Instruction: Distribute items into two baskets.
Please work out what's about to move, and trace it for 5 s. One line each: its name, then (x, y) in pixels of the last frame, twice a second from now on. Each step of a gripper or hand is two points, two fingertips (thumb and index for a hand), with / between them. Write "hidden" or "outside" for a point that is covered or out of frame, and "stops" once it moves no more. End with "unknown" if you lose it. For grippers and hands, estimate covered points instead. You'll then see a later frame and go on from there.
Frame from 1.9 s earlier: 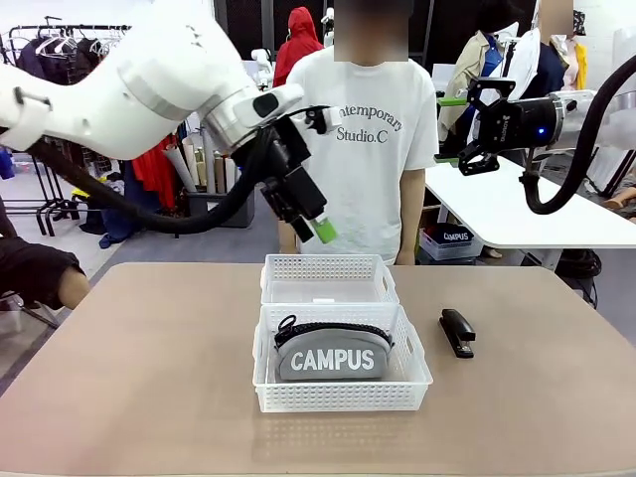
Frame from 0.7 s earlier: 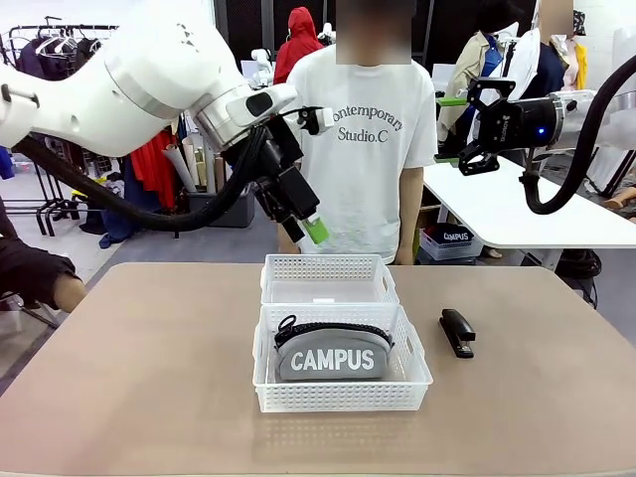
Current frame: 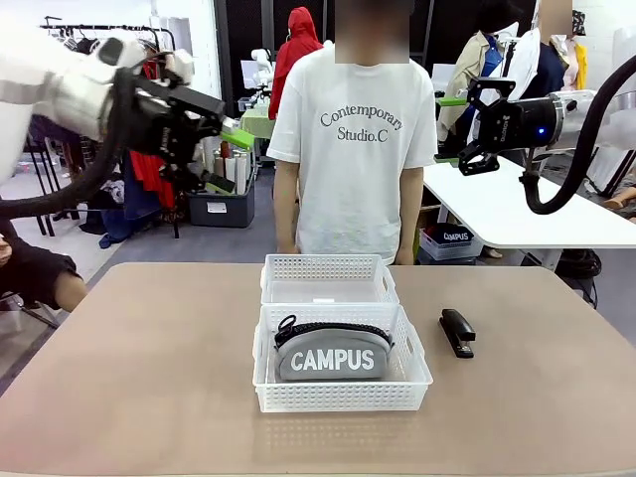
hand on the right: (395, 277)/(399, 291) (397, 275)/(402, 289) (399, 272)/(405, 287) (407, 248)/(412, 260) (430, 194)/(439, 197) (439, 206)/(456, 221) (427, 238)/(446, 272) (425, 234)/(443, 268) (422, 230)/(440, 263) stops
robot's left gripper: (254, 149)/(238, 188) (192, 130)/(192, 179) (166, 113)/(176, 166) (187, 97)/(195, 151) (204, 94)/(208, 146) stops
robot's right gripper: (435, 156)/(439, 103) (435, 156)/(439, 103) (435, 156)/(439, 103) (435, 156)/(439, 103) (435, 156)/(439, 103) (435, 156)/(439, 103) (435, 156)/(439, 103) (435, 156)/(439, 103) (435, 156)/(439, 103) (431, 161)/(425, 109) (459, 179)/(432, 142)

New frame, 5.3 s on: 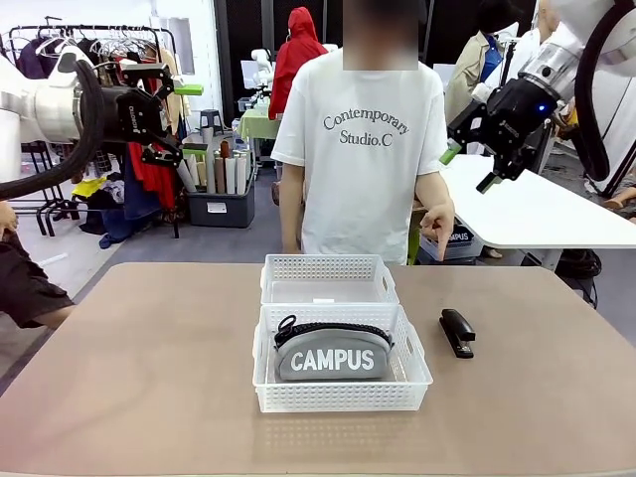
hand on the right: (423, 228)/(440, 260) (419, 224)/(435, 255) (421, 224)/(438, 255) (423, 228)/(439, 261) (425, 230)/(440, 264) (425, 232)/(439, 265) (423, 233)/(437, 267) (421, 235)/(435, 268) (421, 231)/(433, 262) (422, 220)/(433, 245) (412, 256)/(418, 273)
robot's right gripper: (478, 190)/(444, 163) (482, 194)/(446, 168) (492, 203)/(452, 185) (505, 242)/(463, 241) (509, 281)/(466, 282) (507, 284)/(465, 284) (506, 292)/(465, 294) (496, 308)/(456, 311) (483, 319)/(445, 323) (476, 326)/(445, 328) (466, 331)/(452, 332)

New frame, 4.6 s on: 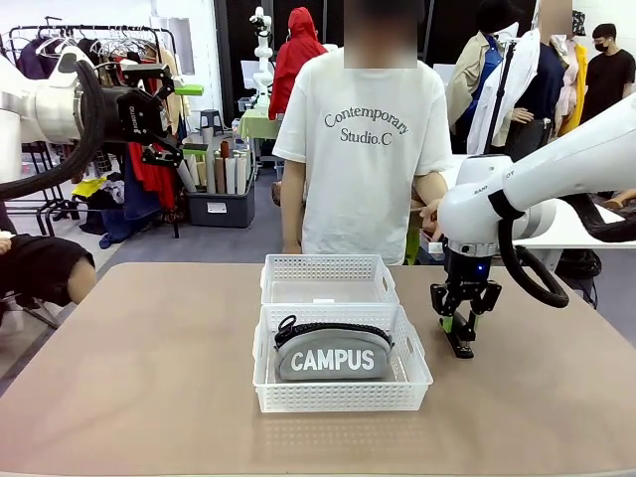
black stapler: (457, 332) (457, 329) (459, 300) (462, 265) (460, 226) (461, 204) (463, 182) stops
hand on the right: (422, 218)/(433, 241) (409, 266)/(414, 281) outside outside outside outside outside outside (379, 204)/(375, 223) (353, 198)/(351, 235) (352, 201)/(350, 239)
robot's right gripper: (473, 328)/(447, 329) (465, 330)/(452, 330) (469, 307)/(455, 308) (473, 265)/(458, 265) (470, 224)/(454, 224) (470, 192)/(453, 191) (473, 179)/(456, 178) stops

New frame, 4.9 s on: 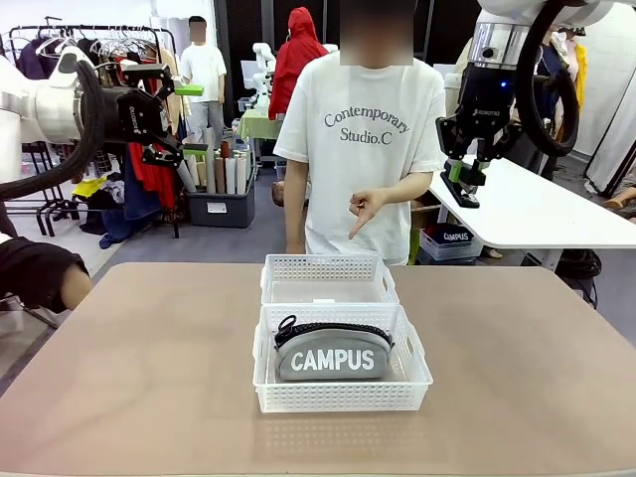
black stapler: (463, 184) (463, 185) (461, 183) (445, 174) (416, 173) (403, 177) (390, 182) (366, 192) (333, 219) (328, 249) (329, 259)
hand on the right: (352, 201)/(350, 238) (354, 204)/(351, 242) (354, 203)/(350, 240) (357, 200)/(353, 236) (361, 200)/(357, 234) (363, 200)/(359, 234) (366, 200)/(361, 233) (368, 201)/(362, 234) stops
robot's right gripper: (472, 181)/(455, 180) (472, 181)/(455, 180) (475, 184)/(460, 186) (453, 167)/(443, 171) (414, 162)/(409, 168) (405, 161)/(400, 168) (405, 163)/(400, 169) (369, 188)/(366, 194) (335, 212)/(333, 219) (331, 243)/(332, 249) (332, 257)/(333, 263)

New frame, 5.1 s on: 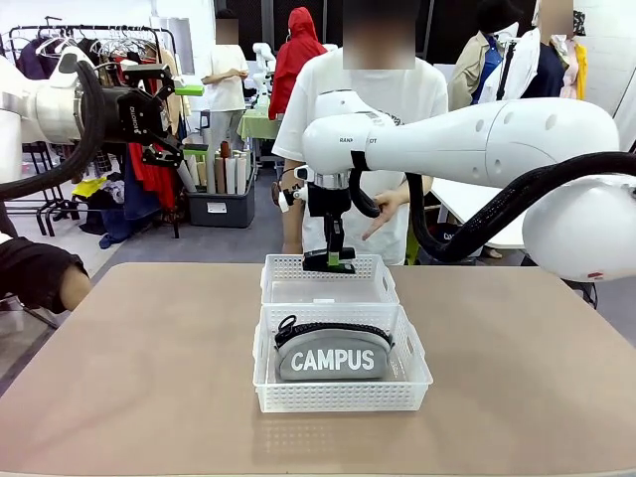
black stapler: (329, 261) (334, 271) (337, 285) (339, 289) stops
robot's right gripper: (332, 257)/(333, 263) (336, 266)/(338, 272) (341, 282)/(342, 288) (341, 286)/(342, 292) (342, 284)/(344, 292) (341, 275)/(344, 291) (343, 266)/(346, 284) (342, 265)/(345, 283) (342, 266)/(345, 284) (339, 249)/(337, 263) (339, 228)/(330, 224)

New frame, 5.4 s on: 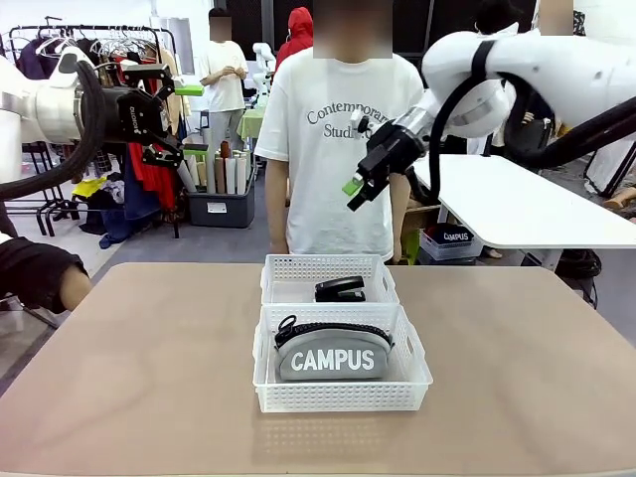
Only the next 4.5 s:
robot's right gripper: (351, 208)/(345, 192) (359, 207)/(353, 189) (355, 204)/(349, 184) (365, 175)/(359, 134) (403, 162)/(401, 116) (441, 150)/(448, 100) (450, 138)/(459, 87) (447, 130)/(454, 78) stops

